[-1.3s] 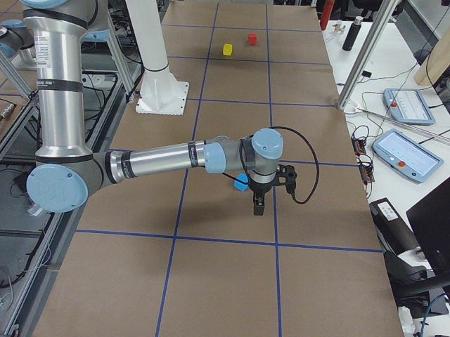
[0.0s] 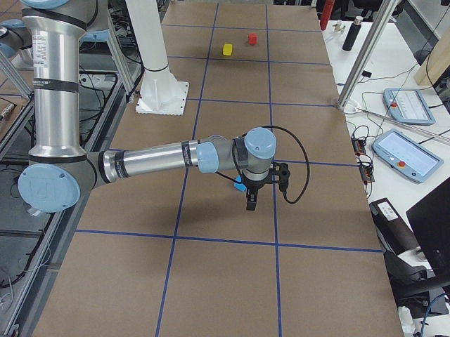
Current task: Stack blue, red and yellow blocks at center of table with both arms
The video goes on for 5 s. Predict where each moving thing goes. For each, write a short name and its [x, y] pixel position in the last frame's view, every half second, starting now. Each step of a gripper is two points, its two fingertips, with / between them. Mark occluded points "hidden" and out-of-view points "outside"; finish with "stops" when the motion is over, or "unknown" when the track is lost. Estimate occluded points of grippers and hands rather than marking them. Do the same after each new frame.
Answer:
blue block: [242, 183] [242, 183] [242, 183] [242, 183] [242, 183] [242, 183] [245, 178] [252, 164] [255, 146] [252, 124] [250, 102]
robot's right gripper: [251, 184]/[250, 206] [246, 164]/[240, 183] [236, 163]/[229, 179] [243, 165]/[234, 180] [245, 169]/[236, 183] [243, 174]/[235, 187] [242, 179]/[236, 188] [248, 167]/[243, 175] [258, 132]/[254, 140] [251, 104]/[249, 111] [248, 95]/[246, 102]

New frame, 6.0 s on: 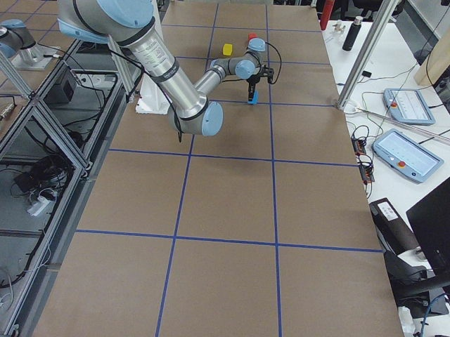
robot's left gripper: outside outside outside outside outside outside/[248, 4] [248, 17]/[249, 23] [249, 28]/[251, 35] [249, 34]/[251, 40] [250, 37]/[251, 41] [256, 36]/[257, 40]
robot's right gripper: [250, 94]/[250, 100] [249, 95]/[249, 102] [248, 96]/[248, 102] [248, 96]/[248, 102] [248, 93]/[248, 103] [253, 87]/[253, 99] [253, 99]/[251, 113] [253, 101]/[251, 115] [252, 103]/[251, 117] [252, 103]/[251, 117] [253, 107]/[251, 121]

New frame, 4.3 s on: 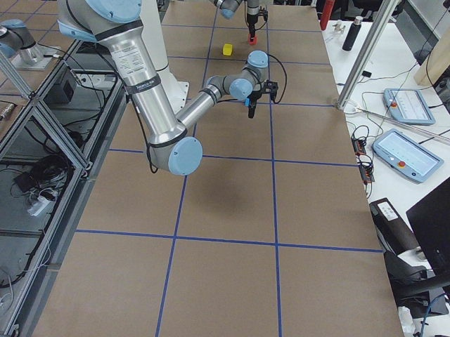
red block: [252, 39] [256, 43] [260, 46] [255, 64] [251, 77] [251, 85] [251, 91] stops
robot's left gripper: [249, 35]/[251, 41] [252, 36]/[252, 40] [259, 42]/[259, 46] [250, 63]/[250, 68] [252, 78]/[252, 84] [251, 84]/[251, 90] [249, 87]/[249, 93] stops
robot's right gripper: [252, 103]/[251, 117] [253, 103]/[251, 117] [254, 116]/[253, 131] [258, 139]/[258, 155] [257, 151]/[258, 167] stops

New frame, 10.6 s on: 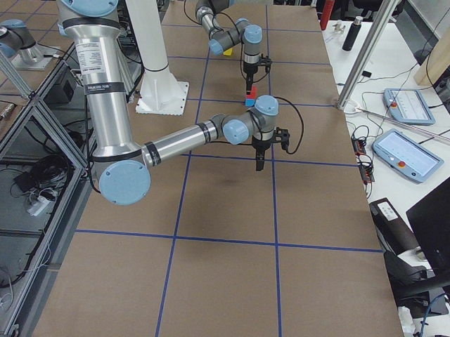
yellow block: [228, 50] [228, 50] [228, 50] [228, 50] [228, 50] [228, 50] [228, 50] [232, 54] [236, 58] [240, 63] [245, 71]
robot's left gripper: [249, 84]/[248, 94] [243, 62]/[240, 71] [237, 43]/[233, 51] [233, 41]/[229, 48] [232, 41]/[228, 48] [232, 43]/[228, 50] [230, 44]/[226, 51] [225, 48]/[223, 52] [230, 51]/[228, 55] [241, 61]/[240, 66] [250, 73]/[250, 79]

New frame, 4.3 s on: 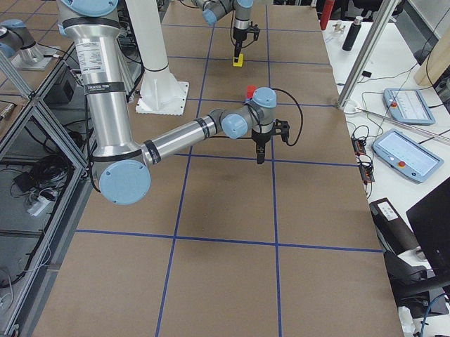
yellow block: [238, 60] [243, 67] [248, 75] [252, 82] stops
robot's left gripper: [236, 57]/[235, 62] [247, 67]/[247, 73] [251, 75]/[251, 82] [251, 78]/[251, 85] [251, 80]/[251, 87] [250, 82]/[250, 88] [250, 82]/[250, 88] [251, 81]/[251, 88] [251, 81]/[251, 88] [251, 79]/[251, 89] [251, 74]/[250, 85]

